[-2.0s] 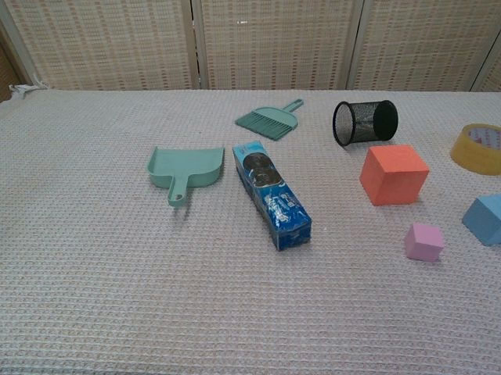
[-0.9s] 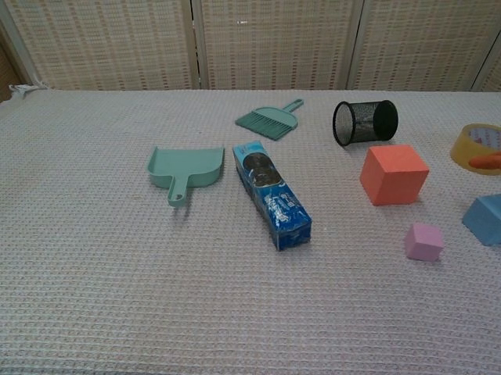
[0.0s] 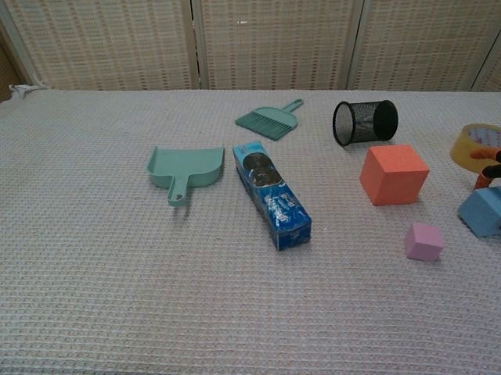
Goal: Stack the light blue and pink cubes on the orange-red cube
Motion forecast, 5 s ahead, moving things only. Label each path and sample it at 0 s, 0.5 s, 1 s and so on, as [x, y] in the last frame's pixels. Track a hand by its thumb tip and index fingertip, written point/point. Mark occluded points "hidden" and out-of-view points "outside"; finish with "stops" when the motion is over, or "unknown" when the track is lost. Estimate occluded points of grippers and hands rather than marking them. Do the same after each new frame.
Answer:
light blue cube: [485, 212] [482, 170] [438, 139] [418, 140] [413, 143] [414, 146] [413, 144] [407, 144] stops
robot hand with orange fingertips: [499, 227]/[476, 192] [497, 187]/[473, 150] [446, 154]/[425, 118] [424, 154]/[406, 121] [419, 157]/[403, 123] [419, 160]/[405, 127] [418, 158]/[404, 125] [413, 158]/[397, 122] [415, 158]/[387, 107] [458, 157]/[433, 105] [495, 218]/[467, 171]

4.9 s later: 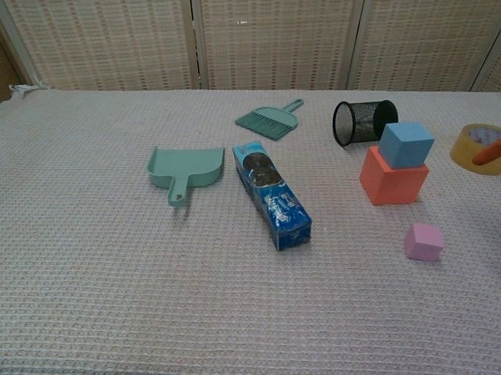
pink cube: [423, 241] [423, 241] [423, 241] [423, 241] [452, 213] [467, 146] [424, 115] [420, 115] [420, 119] stops
robot hand with orange fingertips: [499, 211]/[474, 162] [469, 248]/[440, 207] [445, 254]/[423, 218] [429, 252]/[417, 223] [456, 225]/[445, 197] [475, 157]/[457, 129] [432, 122]/[418, 99] [425, 121]/[413, 100] [427, 125]/[414, 105] [424, 127]/[413, 105] [425, 128]/[400, 98]

